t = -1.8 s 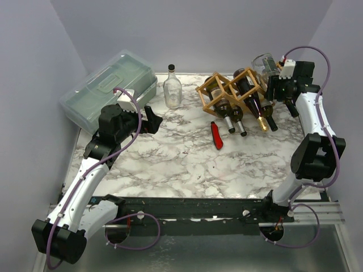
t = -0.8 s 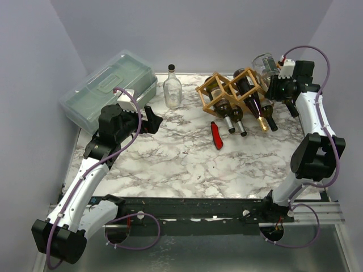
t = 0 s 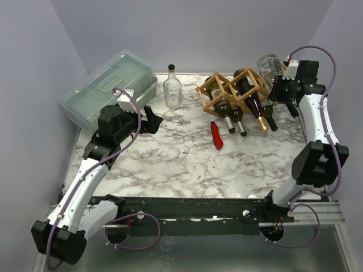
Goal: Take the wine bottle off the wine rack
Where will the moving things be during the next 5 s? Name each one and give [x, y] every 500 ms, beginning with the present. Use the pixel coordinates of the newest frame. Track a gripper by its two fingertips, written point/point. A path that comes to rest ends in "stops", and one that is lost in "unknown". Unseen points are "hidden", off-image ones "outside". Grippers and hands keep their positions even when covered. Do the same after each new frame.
clear glass bottle with dark label: [272, 72] [274, 69] [269, 68] [260, 69] [250, 70] [229, 88] [203, 118] [195, 136] [194, 149] [193, 159] [192, 156]
robot's left gripper: [143, 115]/[162, 118] [143, 115]/[162, 118] [143, 115]/[162, 118] [144, 115]/[162, 119] [145, 116]/[163, 121] [143, 117]/[162, 124] [133, 114]/[154, 122] [120, 111]/[143, 116] stops
robot's right gripper: [269, 97]/[276, 97] [271, 96]/[277, 96] [272, 90]/[279, 90] [268, 88]/[275, 88] [258, 95]/[263, 93] [239, 111]/[242, 107] [224, 136]/[225, 130] [219, 151]/[218, 144] [219, 156]/[217, 149] [219, 153]/[216, 146] [221, 149]/[218, 143]

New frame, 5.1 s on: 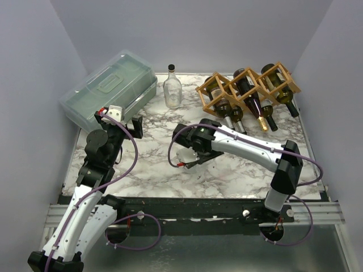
robot's left gripper: [118, 112]/[141, 116] [117, 112]/[141, 116] [117, 111]/[140, 116] [117, 111]/[140, 116] [117, 111]/[140, 116] [117, 111]/[140, 116] [116, 111]/[140, 116] [123, 112]/[146, 118] [146, 124]/[163, 139] [170, 136]/[183, 156] [177, 139]/[189, 158]
robot's right gripper: [221, 149]/[217, 143] [220, 147]/[217, 141] [217, 146]/[212, 140] [211, 146]/[205, 138] [208, 148]/[197, 136] [199, 146]/[187, 131] [190, 151]/[179, 132] [187, 160]/[180, 134] [194, 131]/[200, 104] [208, 124]/[221, 104] [223, 120]/[240, 108]

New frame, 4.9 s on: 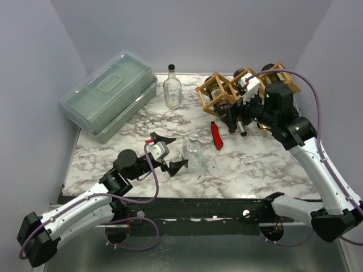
clear glass bottle with dark label: [192, 154] [192, 154] [192, 154] [192, 152] [189, 148] [168, 131] [159, 110] [156, 103] [155, 101] stops
robot's left gripper: [176, 139]/[188, 159] [182, 133]/[195, 150] [188, 134]/[199, 148] [192, 135]/[199, 143] [192, 135]/[196, 139] [166, 116]/[172, 118] [152, 90]/[158, 91] [152, 87]/[158, 88] [149, 86]/[154, 87] [148, 85]/[153, 85] [146, 83]/[155, 84]
robot's right gripper: [221, 118]/[238, 104] [225, 124]/[240, 113] [224, 126]/[239, 114] [224, 126]/[238, 114] stops

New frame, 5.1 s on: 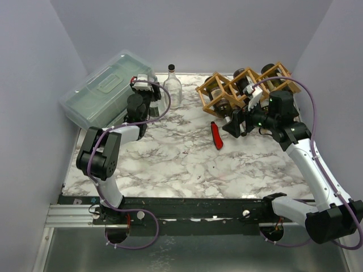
robot's left gripper: [145, 81]/[157, 82] [139, 78]/[159, 80] [135, 87]/[154, 87] [133, 102]/[152, 103] [131, 120]/[150, 122] stops
robot's right gripper: [223, 127]/[237, 116] [223, 127]/[237, 116] [224, 127]/[237, 116] [224, 125]/[238, 115] [223, 120]/[237, 112] [223, 118]/[238, 113] [222, 115]/[237, 112] [219, 119]/[231, 116] stops

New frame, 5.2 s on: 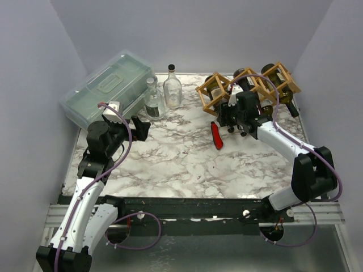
green wine bottle with brown label: [218, 100] [218, 99] [220, 102] [223, 106] [228, 112] [233, 120] [232, 128] [226, 139] [219, 150] [215, 155] [212, 154]
robot's left gripper: [130, 120]/[149, 122] [130, 119]/[149, 122] [129, 119]/[149, 122] [129, 119]/[149, 122] [129, 120]/[148, 123] [129, 120]/[149, 124] [139, 121]/[156, 131] [161, 134]/[173, 154] [179, 146]/[185, 170] [204, 143]/[208, 167] [213, 143]/[215, 165]
robot's right gripper: [218, 119]/[228, 117] [221, 120]/[226, 119] [224, 123]/[230, 121] [227, 127]/[232, 125] [233, 137]/[239, 134] [245, 145]/[251, 142] [249, 150]/[254, 146] [247, 160]/[251, 155] [243, 164]/[244, 158] [240, 162]/[241, 156] [236, 164]/[236, 159]

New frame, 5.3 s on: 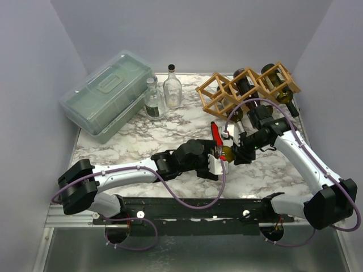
green wine bottle with brown label: [211, 154] [208, 155] [207, 156] [204, 159] [197, 160] [188, 157] [188, 152] [188, 148] [190, 147] stops
robot's left gripper: [214, 145]/[215, 167] [213, 146]/[213, 167] [212, 147]/[212, 164] [210, 149]/[211, 166] [200, 152]/[205, 169] [190, 147]/[200, 161] [188, 140]/[199, 152] [190, 140]/[201, 151] stops
robot's right gripper: [234, 163]/[234, 157] [232, 165]/[232, 160] [231, 165]/[232, 159] [230, 167]/[230, 158] [224, 155]/[223, 139] [211, 126]/[215, 110] [203, 119]/[205, 110] [193, 123]/[193, 113] [189, 122]/[190, 114] [188, 119]/[188, 114] [188, 115]/[189, 112]

